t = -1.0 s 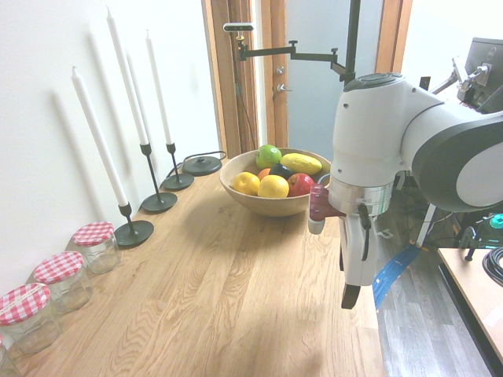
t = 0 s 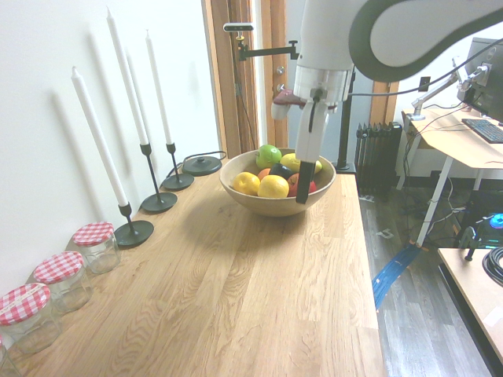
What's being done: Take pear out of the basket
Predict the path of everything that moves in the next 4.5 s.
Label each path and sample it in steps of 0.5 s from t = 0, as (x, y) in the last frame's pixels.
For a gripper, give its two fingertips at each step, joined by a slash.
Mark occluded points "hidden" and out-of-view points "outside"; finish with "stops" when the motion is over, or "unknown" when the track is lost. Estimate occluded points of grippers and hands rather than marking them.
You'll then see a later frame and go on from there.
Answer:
round yellow pear: (273, 189) (273, 189) (272, 189) (270, 189) (270, 189) (262, 177) (235, 183) (196, 240) (208, 297) (220, 317)
gripper: (307, 177)/(301, 196) (298, 157)/(289, 169) (281, 170)/(270, 182) (275, 180)/(263, 192) (276, 185)/(264, 197) (272, 185)/(262, 194) (237, 135)/(226, 145) (201, 227)/(187, 251) (213, 282)/(199, 310) (223, 301)/(211, 331)

